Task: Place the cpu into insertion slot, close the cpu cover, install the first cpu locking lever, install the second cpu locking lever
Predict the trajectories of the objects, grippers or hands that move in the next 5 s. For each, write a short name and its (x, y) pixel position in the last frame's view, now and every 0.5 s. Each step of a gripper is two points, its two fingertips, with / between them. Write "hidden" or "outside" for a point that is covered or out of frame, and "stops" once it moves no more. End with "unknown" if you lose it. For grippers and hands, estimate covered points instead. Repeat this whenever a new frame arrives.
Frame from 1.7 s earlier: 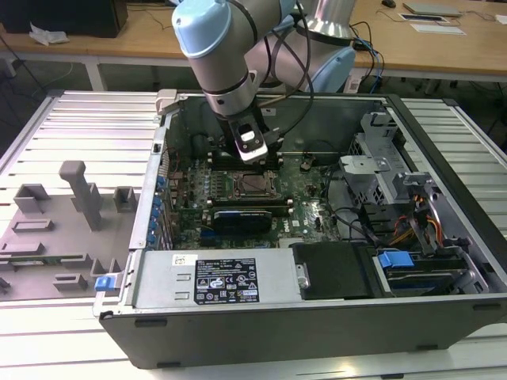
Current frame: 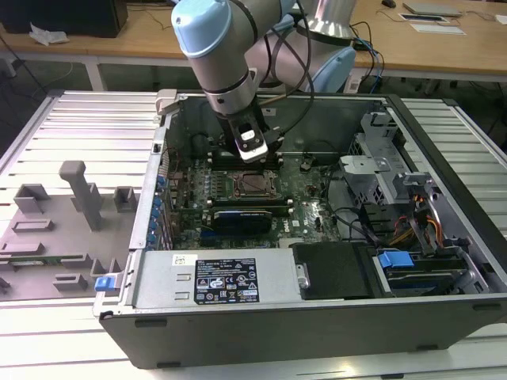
gripper: (261, 168)/(261, 168) (261, 169)/(261, 169) (262, 169)/(261, 169) (262, 168)/(261, 168) (262, 167)/(262, 167) (262, 165)/(262, 165) (263, 160)/(262, 160) (263, 155)/(263, 155) (263, 155)/(263, 155) (257, 157)/(257, 157) (252, 159)/(252, 159)

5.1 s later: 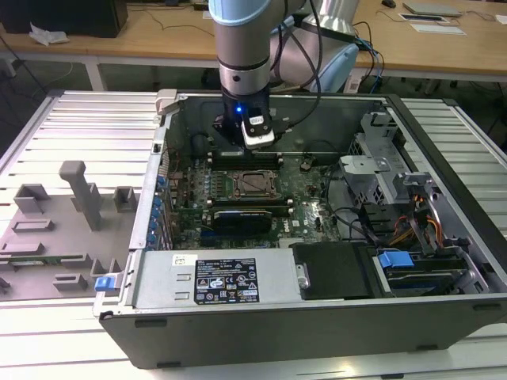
gripper: (251, 159)/(250, 159) (250, 162)/(250, 162) (250, 164)/(250, 164) (250, 164)/(250, 164) (251, 164)/(251, 164) (252, 165)/(251, 165) (251, 167)/(251, 167) (251, 167)/(251, 167) (254, 168)/(253, 168) stops

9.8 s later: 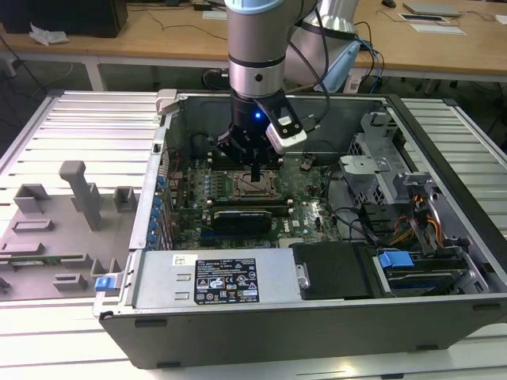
gripper: (256, 179)/(256, 179) (256, 182)/(256, 182) (256, 184)/(256, 184) (254, 185)/(253, 185) (248, 185)/(247, 185) (247, 188)/(247, 188) (244, 191)/(244, 191) (244, 193)/(244, 193) (241, 191)/(241, 191) (237, 191)/(237, 191) (236, 191)/(235, 191)

